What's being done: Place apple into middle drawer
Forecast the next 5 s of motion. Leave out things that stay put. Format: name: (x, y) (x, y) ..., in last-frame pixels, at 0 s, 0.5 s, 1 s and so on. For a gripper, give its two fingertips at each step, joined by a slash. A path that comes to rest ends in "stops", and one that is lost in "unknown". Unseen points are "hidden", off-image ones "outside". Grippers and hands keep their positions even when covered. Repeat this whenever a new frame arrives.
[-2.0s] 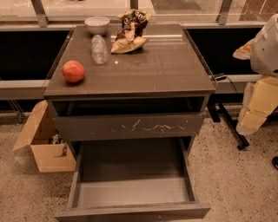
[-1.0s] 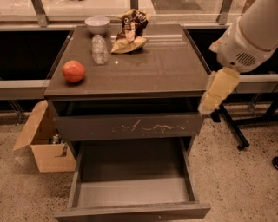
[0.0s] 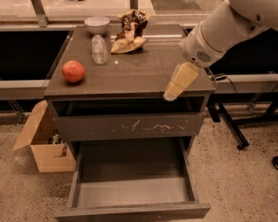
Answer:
red apple: (73, 72) (73, 72) (73, 72) (73, 72) (73, 72) (73, 71) (73, 71) (72, 71) (71, 70) (71, 65) (73, 65)
gripper with yellow fingers: (168, 98)/(180, 44) (145, 94)/(158, 43) (123, 90)/(137, 43) (103, 88)/(118, 44) (86, 90)/(104, 47) (73, 91)/(92, 49) (65, 90)/(87, 49) (63, 81)/(77, 57) (63, 78)/(73, 59) (63, 74)/(73, 54) (66, 75)/(74, 53)

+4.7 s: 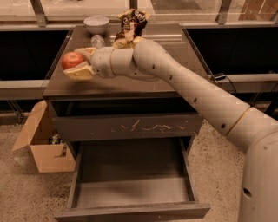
red apple: (73, 63) (73, 66) (73, 66) (78, 78) (87, 93) (99, 109) (110, 125) (128, 142) (137, 151) (141, 157) (142, 162)
gripper with yellow fingers: (65, 72)/(75, 51) (66, 76)/(74, 53) (67, 77)/(73, 53) (73, 90)/(76, 65) (83, 105)/(85, 79) (94, 121)/(97, 95) (105, 136)/(109, 111) (122, 153)/(127, 130) (131, 162)/(136, 140) (136, 166)/(141, 146) (136, 171)/(142, 153)

